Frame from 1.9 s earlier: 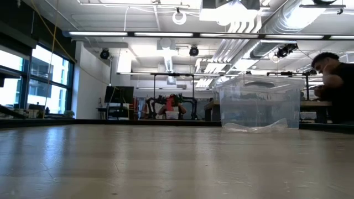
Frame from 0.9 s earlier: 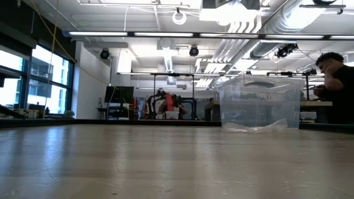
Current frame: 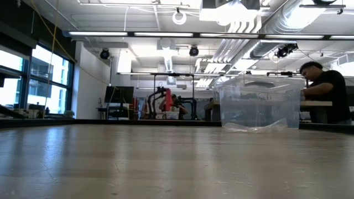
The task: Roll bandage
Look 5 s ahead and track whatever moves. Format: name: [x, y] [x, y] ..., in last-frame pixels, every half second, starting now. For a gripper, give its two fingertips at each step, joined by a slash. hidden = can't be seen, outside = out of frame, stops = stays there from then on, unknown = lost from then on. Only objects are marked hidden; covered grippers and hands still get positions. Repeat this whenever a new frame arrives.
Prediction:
left gripper: [168, 90]/[168, 91] [168, 89]/[168, 91] [168, 89]/[168, 90] [168, 90]/[168, 92] [169, 96]/[168, 97] [169, 98]/[168, 99] [169, 99]/[167, 100] [169, 99]/[167, 101] [168, 100]/[167, 101] [167, 100]/[165, 101] [165, 102]/[163, 103]

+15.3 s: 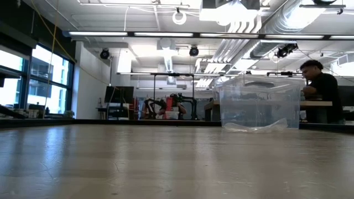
left gripper: [167, 105]/[166, 107] [167, 106]/[166, 108] [167, 108]/[166, 109] [167, 108]/[166, 109] [167, 108]/[166, 110] [167, 108]/[166, 110] [167, 106]/[166, 108] [167, 101]/[166, 103] [167, 98]/[166, 100] [166, 96]/[166, 98] [165, 93]/[165, 95]

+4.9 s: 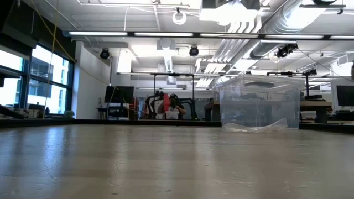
red bandage: [166, 102] [165, 99] [165, 99] [165, 101] [165, 105] [165, 106] [165, 107] [165, 107] [165, 107] [164, 108] [164, 111]
left gripper: [165, 94]/[165, 96] [165, 90]/[164, 92] [164, 89]/[164, 91] [165, 92]/[165, 94] [168, 99]/[166, 100] [168, 101]/[167, 102] [169, 102]/[167, 103] [169, 103]/[167, 104] [168, 102]/[167, 103] stops

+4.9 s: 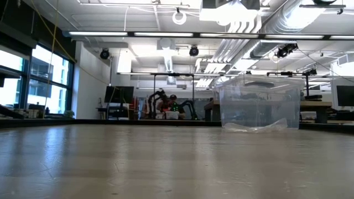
left gripper: [166, 102]/[164, 103] [165, 102]/[163, 103] [165, 104]/[163, 106] [166, 106]/[164, 107] [165, 102]/[164, 103] [164, 98]/[162, 99] [164, 98]/[162, 100] [164, 103]/[163, 104] [165, 106]/[164, 108] stops
right gripper: [170, 109]/[171, 111] [170, 109]/[171, 111] [170, 109]/[171, 111] [170, 109]/[171, 111] [170, 109]/[171, 111] [170, 109]/[171, 111] [170, 108]/[171, 109] [169, 105]/[171, 107] [169, 102]/[170, 104] stops

